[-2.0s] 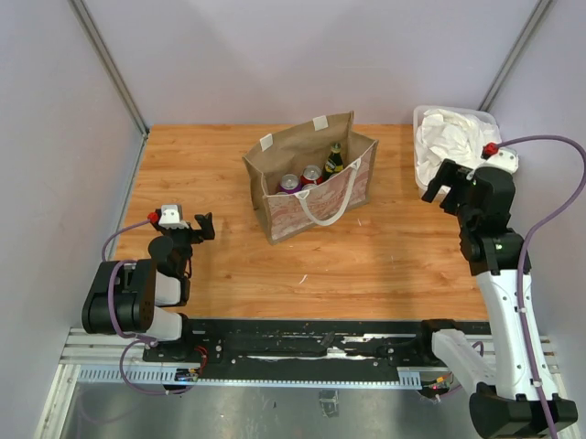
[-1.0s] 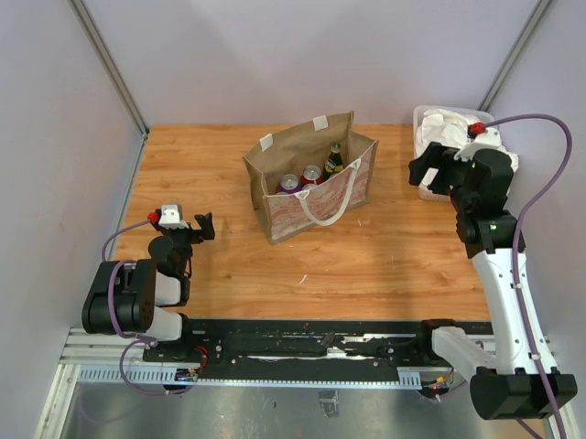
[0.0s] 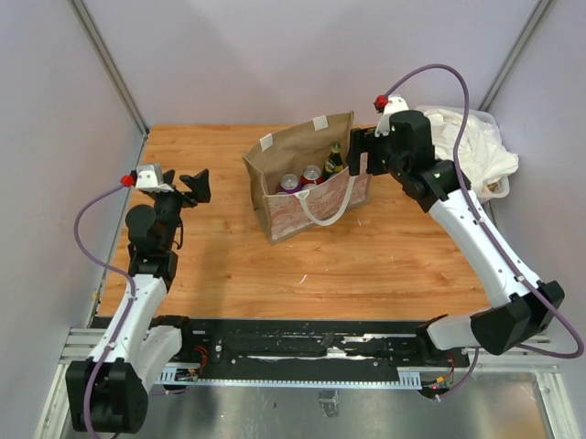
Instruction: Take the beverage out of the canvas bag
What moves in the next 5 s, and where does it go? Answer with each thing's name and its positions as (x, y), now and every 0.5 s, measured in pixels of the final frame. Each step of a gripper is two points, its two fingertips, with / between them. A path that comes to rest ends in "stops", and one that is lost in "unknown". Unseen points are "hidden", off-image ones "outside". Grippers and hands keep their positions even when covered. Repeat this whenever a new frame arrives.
robot's left gripper: (176, 171)/(207, 170) (204, 138)/(234, 144) (229, 142)/(252, 152) (221, 133)/(248, 144) (224, 151)/(247, 150) (221, 159)/(242, 152) (251, 164)/(269, 162) (268, 191)/(272, 190) (267, 210)/(268, 209) (268, 213)/(273, 213) (259, 206)/(281, 202)
robot's right gripper: (347, 158)/(378, 153) (347, 159)/(379, 154) (350, 161)/(381, 155) (350, 161)/(381, 155) (346, 160)/(377, 154) (347, 162)/(375, 156) (355, 179)/(366, 177) (357, 192)/(369, 189) (365, 204)/(366, 204) (364, 210)/(371, 209) (362, 205)/(375, 203)

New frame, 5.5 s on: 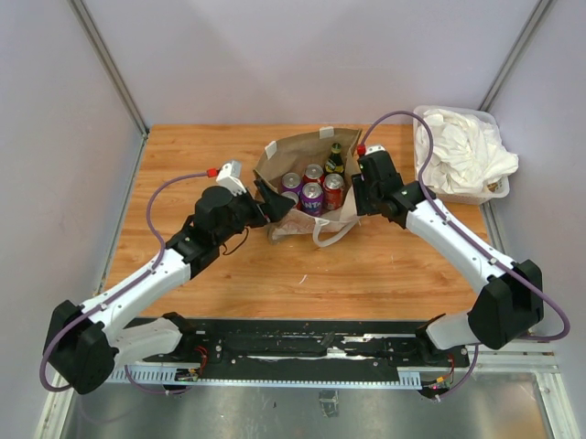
robot's left gripper: (271, 206)/(293, 201) (279, 217)/(294, 214) (277, 234)/(286, 232) (274, 237)/(283, 236) (275, 238)/(285, 236) (277, 238)/(288, 236) (283, 237)/(294, 235) stops
robot's right gripper: (361, 206)/(374, 203) (358, 207)/(371, 204) (353, 203)/(368, 199) (340, 176)/(363, 169) (327, 187)/(337, 183) (342, 219)/(350, 215) (342, 214)/(351, 212) (331, 191)/(356, 184) (307, 192)/(329, 180) (289, 203)/(309, 189) (284, 207)/(302, 192)

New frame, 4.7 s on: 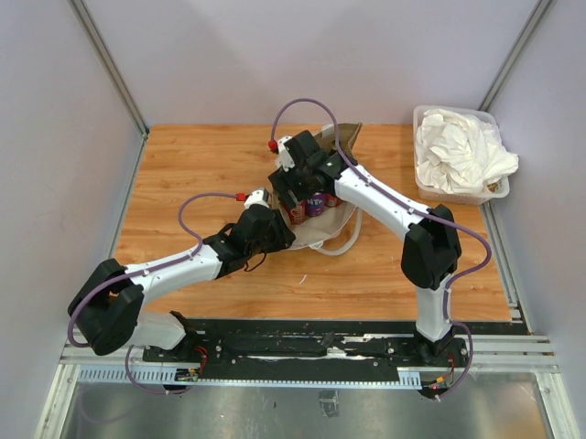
red cola can: (295, 207) (295, 207) (295, 207) (295, 207) (296, 207) hidden hidden hidden (397, 225) (391, 224) (390, 226)
robot's right gripper: (285, 203)/(305, 188) (284, 208)/(302, 193) (282, 211)/(300, 196) (284, 210)/(299, 197) (286, 208)/(301, 195) (291, 178)/(310, 163) (351, 170)/(377, 158) (401, 205)/(427, 203) (391, 214)/(414, 213) (384, 215)/(406, 214) (378, 218)/(410, 217)

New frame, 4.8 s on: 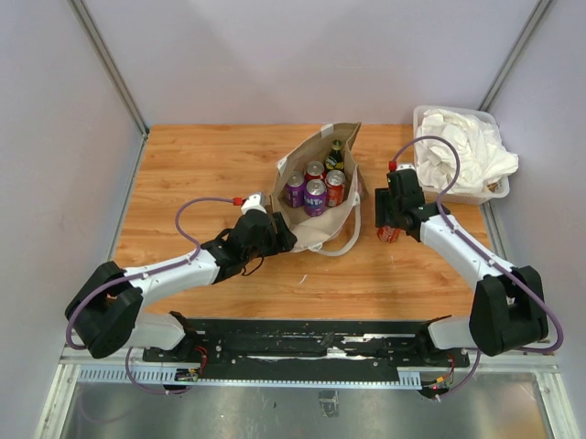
robot's right gripper: (382, 218)/(405, 217) (381, 203)/(415, 203) (350, 174)/(385, 165) (312, 190)/(340, 174) (302, 199)/(325, 182) (300, 197)/(323, 181) (301, 197)/(320, 184) (304, 196)/(320, 185) (304, 196)/(320, 186) (303, 205)/(319, 193) (305, 204)/(321, 192)

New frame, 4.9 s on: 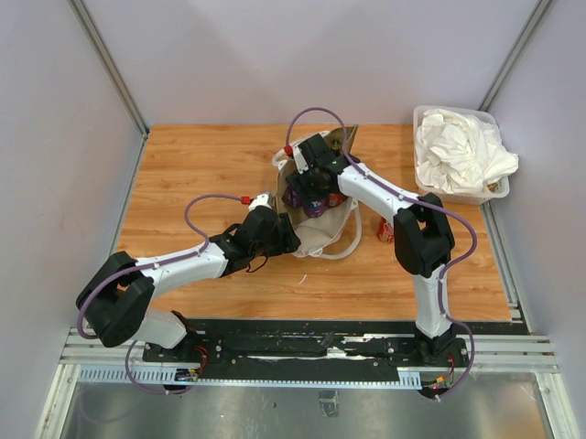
purple soda can: (314, 199) (317, 177) hidden (433, 216) (429, 223) (426, 230) stops
robot's right gripper: (304, 204)/(320, 192) (309, 181)/(328, 167) (383, 175)/(409, 168) (426, 212)/(451, 214) (422, 219)/(445, 222) (417, 226)/(440, 230) (414, 226)/(442, 231) (425, 186)/(457, 192) (342, 159)/(367, 148) (306, 189)/(324, 174) (317, 189)/(340, 175)

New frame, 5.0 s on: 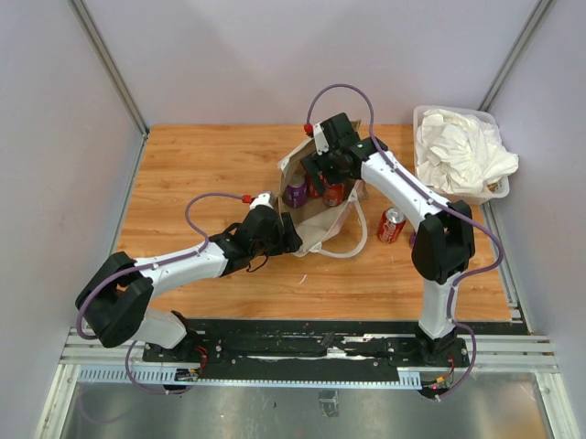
red cola can: (334, 188) (334, 188) (334, 188) (334, 188) (334, 188) (334, 188) (334, 188) (334, 177) hidden hidden (406, 262)
robot's right gripper: (317, 188)/(341, 174) (318, 190)/(344, 175) (319, 187)/(345, 173) (326, 198)/(347, 186) (322, 199)/(347, 187) (327, 194)/(344, 186) (326, 194)/(344, 186) (325, 182)/(344, 174) (328, 186)/(349, 173) (394, 238)/(420, 231) (395, 265)/(420, 263)

